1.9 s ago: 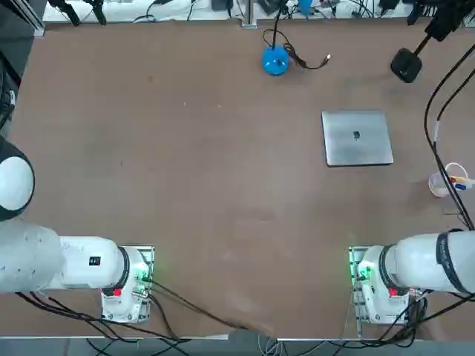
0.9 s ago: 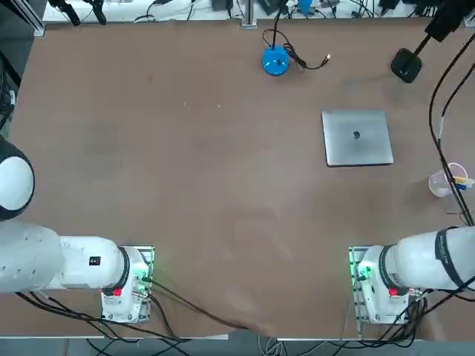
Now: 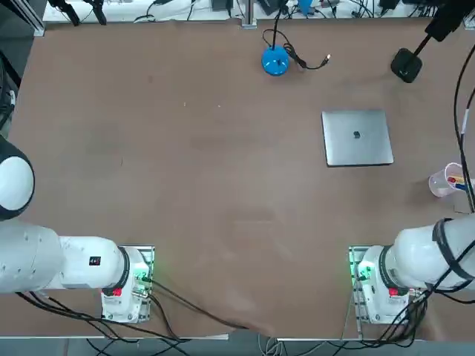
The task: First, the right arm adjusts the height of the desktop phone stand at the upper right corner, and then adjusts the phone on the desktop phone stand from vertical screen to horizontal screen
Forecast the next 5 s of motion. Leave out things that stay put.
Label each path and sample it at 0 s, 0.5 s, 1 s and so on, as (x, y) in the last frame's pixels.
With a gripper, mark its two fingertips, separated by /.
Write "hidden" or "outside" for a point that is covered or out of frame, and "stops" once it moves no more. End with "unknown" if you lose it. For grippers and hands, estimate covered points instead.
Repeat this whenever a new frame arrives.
black smartphone: (448, 18) (448, 18) (448, 18) (448, 18) (448, 18) (448, 18) (450, 18) (450, 19) (448, 22) (443, 27) (438, 33)
right gripper: outside outside outside outside outside outside outside outside (450, 1)/(469, 11) (446, 5)/(464, 16) (441, 11)/(458, 22)

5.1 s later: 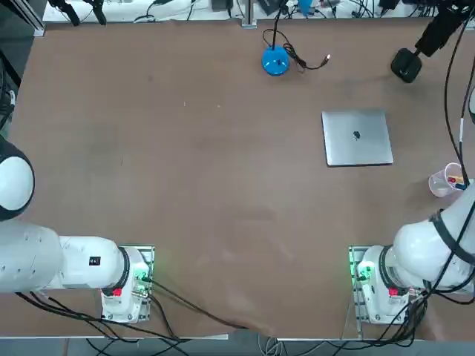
black smartphone: (437, 34) (433, 39) (430, 42) stops
right gripper: (439, 12)/(457, 23) (435, 16)/(453, 28) (432, 20)/(450, 32) (429, 19)/(453, 33) (426, 18)/(456, 35) outside outside outside (399, 29)/(424, 21) (395, 45)/(417, 32) (397, 55)/(419, 41)

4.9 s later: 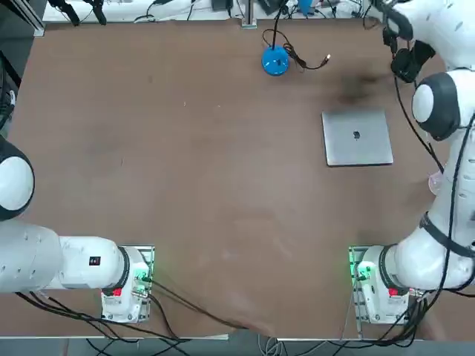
right gripper: (394, 55)/(416, 39) (405, 53)/(430, 49) (413, 42)/(439, 56) (414, 39)/(441, 56) (416, 39)/(439, 55) (418, 39)/(438, 53) stops

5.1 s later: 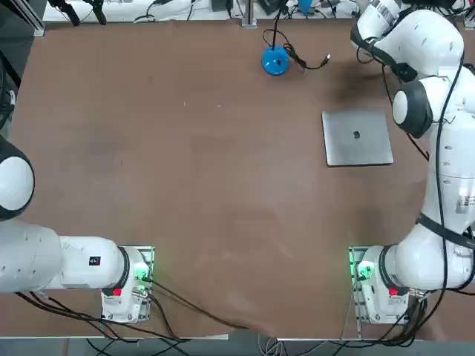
right gripper: (421, 38)/(436, 51) (422, 37)/(436, 52) (422, 37)/(435, 53) (424, 36)/(434, 53) (426, 36)/(432, 54) (427, 36)/(431, 54) (429, 36)/(429, 55) (431, 36)/(428, 55) (432, 36)/(426, 55) stops

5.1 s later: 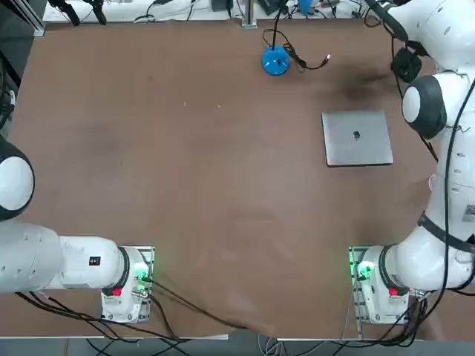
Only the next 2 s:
right gripper: (435, 34)/(424, 57) (434, 24)/(418, 44) (441, 14)/(414, 24) (443, 12)/(413, 16) (440, 18)/(413, 22)

